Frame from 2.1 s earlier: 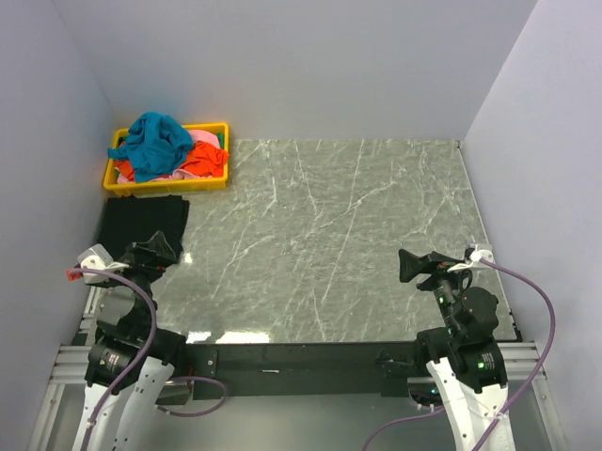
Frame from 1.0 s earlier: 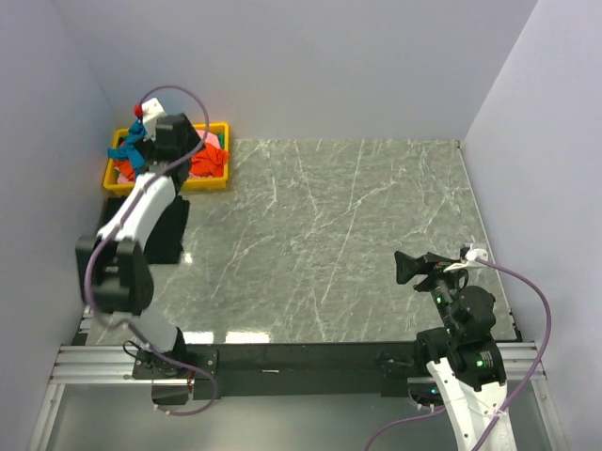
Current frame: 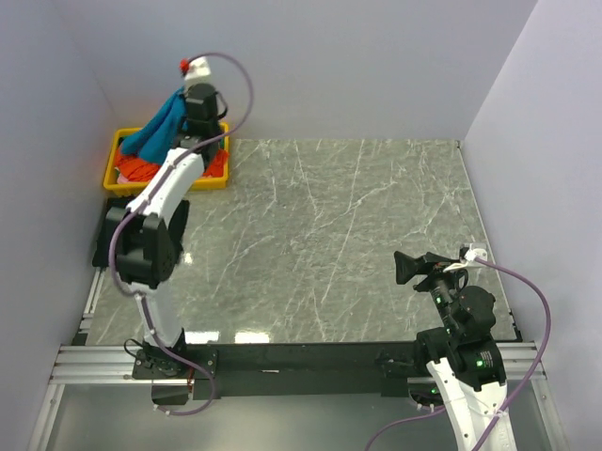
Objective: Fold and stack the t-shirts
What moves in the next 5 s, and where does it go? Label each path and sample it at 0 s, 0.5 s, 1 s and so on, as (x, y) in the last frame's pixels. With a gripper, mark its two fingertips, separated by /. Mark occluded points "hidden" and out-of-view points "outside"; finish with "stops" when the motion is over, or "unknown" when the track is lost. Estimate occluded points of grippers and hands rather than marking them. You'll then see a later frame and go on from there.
teal t-shirt: (164, 130) (280, 139) (277, 230) (277, 229) (277, 229) (277, 229) (294, 226) (310, 225) stops
robot's left gripper: (197, 102)/(197, 102) (268, 91)/(269, 91) (213, 234)/(232, 231) (223, 251)/(247, 250) (220, 248)/(243, 246) (216, 245)/(238, 241) (216, 246)/(238, 243) (249, 260)/(267, 260) (287, 267)/(297, 269) (292, 262)/(302, 265) (295, 260)/(299, 261)
robot's right gripper: (396, 251)/(424, 252) (413, 243)/(443, 242) (383, 251)/(408, 245) (330, 246)/(353, 243) (293, 242)/(302, 240) (290, 250)/(296, 250) (322, 225)/(322, 225) (365, 194)/(365, 194) (368, 208)/(368, 208) (370, 211)/(370, 211) (371, 215)/(371, 215)

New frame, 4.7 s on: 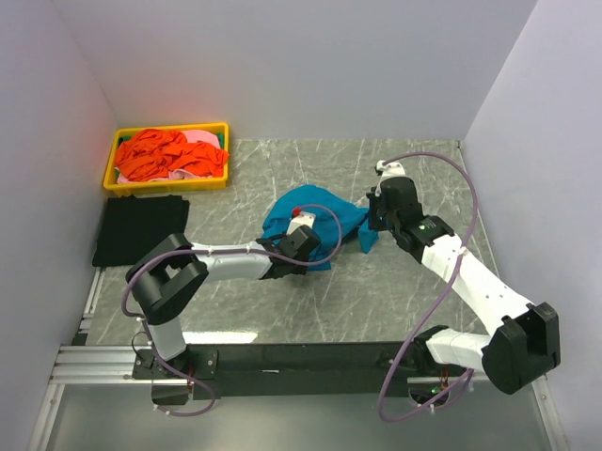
teal t-shirt: (313, 225) (313, 225) (312, 225) (306, 174) (312, 181) (322, 226) (314, 231) (310, 226) stops
robot's left gripper: (292, 261)/(302, 264) (295, 260)/(295, 260) (253, 223)/(253, 223) (182, 124)/(182, 124) (148, 104)/(148, 104) (178, 141)/(178, 141) (224, 163)/(224, 163) (214, 144)/(236, 144) (226, 157)/(253, 156) (233, 224)/(258, 227) (233, 239)/(257, 243)
robot's right gripper: (371, 213)/(371, 213) (370, 215)/(370, 215) (391, 209)/(391, 209) (422, 147)/(422, 147) (478, 146)/(478, 146) (469, 170)/(469, 170) (400, 175)/(400, 175) (393, 151)/(409, 147) (381, 199)/(401, 200) (356, 271)/(375, 270) (355, 292)/(373, 291)

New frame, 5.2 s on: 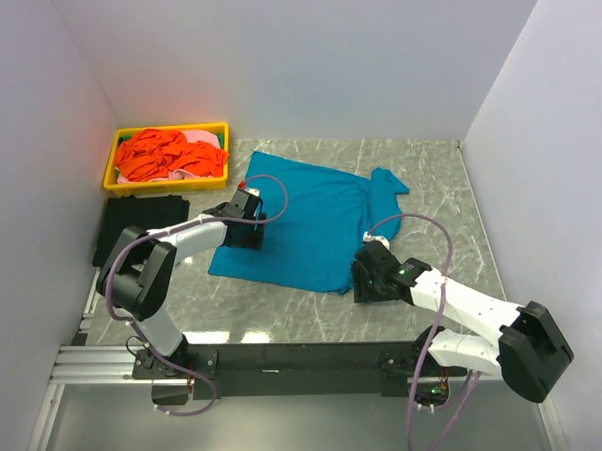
robot's left gripper: (231, 240)/(255, 244) (226, 238)/(250, 243) (225, 236)/(248, 240) (225, 236)/(248, 240) (224, 236)/(248, 240) (224, 236)/(248, 240) (222, 236)/(245, 240) (221, 236)/(245, 240) (218, 230)/(242, 234) (211, 217)/(237, 219) (210, 216)/(237, 217)
robot's right gripper: (356, 297)/(373, 295) (374, 281)/(374, 281) (381, 217)/(392, 219) (373, 257)/(384, 260) (362, 253)/(372, 255) (374, 251)/(374, 251) (400, 256)/(400, 256) (389, 273)/(398, 275) (362, 294)/(378, 294) (365, 297)/(383, 296) (372, 289)/(374, 289)

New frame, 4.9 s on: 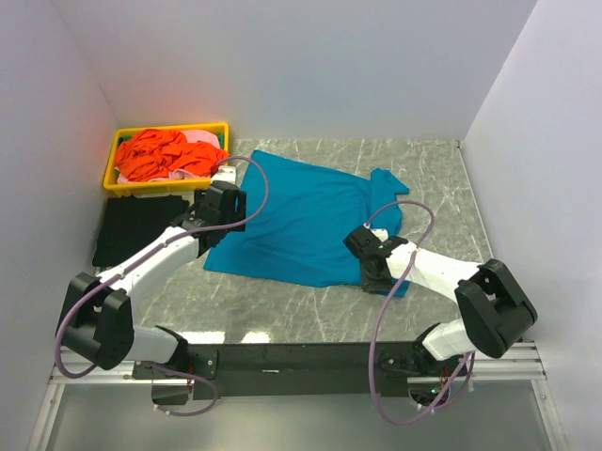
teal t-shirt: (311, 225) (309, 220) (305, 214) (305, 214) (305, 215) (307, 218) (308, 220) (313, 233) (315, 236) stops
robot's left gripper: (210, 216)/(237, 218) (210, 215)/(237, 217) (211, 215)/(237, 217) (211, 216)/(238, 218) (211, 216)/(238, 218) (212, 217)/(238, 220) (212, 218)/(238, 220) (212, 221)/(239, 223) (215, 223)/(241, 226) (224, 232)/(248, 235) (214, 237)/(237, 236)
robot's right gripper: (370, 290)/(377, 290) (369, 255)/(369, 255) (362, 210)/(370, 204) (352, 238)/(362, 233) (342, 250)/(350, 244) (347, 251)/(347, 251) (351, 278)/(351, 278) (358, 318)/(358, 318) (356, 291)/(370, 290) (364, 255)/(376, 259) (357, 234)/(369, 238)

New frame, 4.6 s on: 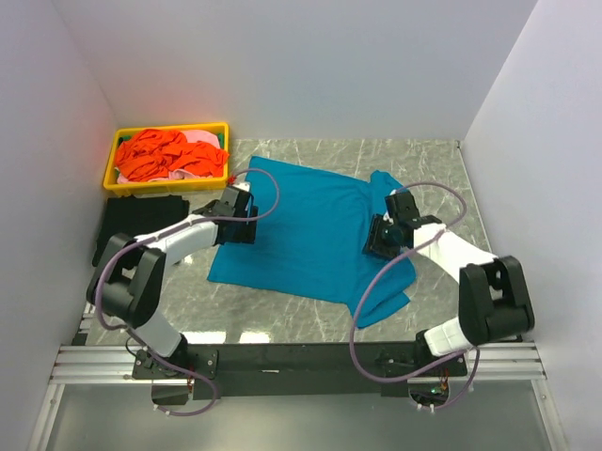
robot's left gripper: (223, 234)/(248, 237) (214, 236)/(237, 235) (212, 224)/(237, 222) (209, 216)/(234, 213) (208, 215)/(233, 213) (207, 216)/(232, 214) (227, 228)/(250, 230) (224, 262)/(247, 261) (208, 278)/(235, 272) (225, 230)/(252, 225) (228, 228)/(252, 225)
robot's right gripper: (363, 251)/(375, 255) (353, 223)/(365, 226) (371, 227)/(385, 230) (388, 261)/(392, 262) (386, 271)/(391, 272) (390, 297)/(394, 299) (388, 287)/(394, 289) (405, 227)/(410, 230) (396, 211)/(404, 216) (401, 200)/(408, 204) (398, 189)/(403, 195)

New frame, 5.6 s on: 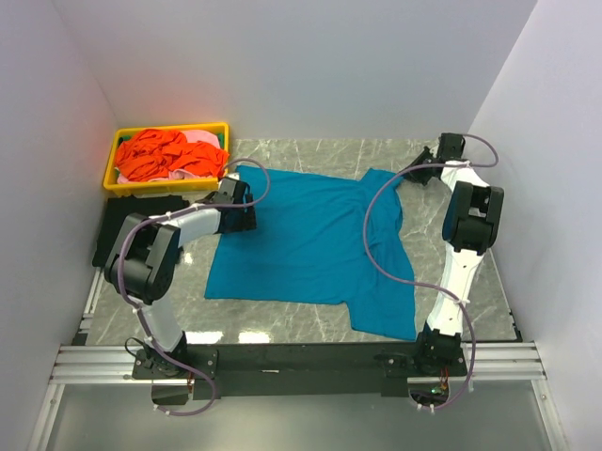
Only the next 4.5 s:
robot's left gripper: (226, 229)/(250, 226) (221, 232)/(245, 230) (221, 233)/(245, 230) (221, 233)/(245, 230) (221, 233)/(245, 230) (220, 232)/(245, 230) (228, 205)/(254, 203) (247, 195)/(271, 193) (242, 195)/(265, 195) (238, 192)/(261, 191)
robot's right gripper: (398, 175)/(398, 175) (396, 158)/(402, 161) (401, 183)/(408, 188) (398, 203)/(406, 206) (412, 205)/(412, 205) (426, 174)/(434, 176) (410, 233)/(418, 236) (402, 252)/(411, 255) (408, 258)/(409, 258) (414, 265)/(414, 265)

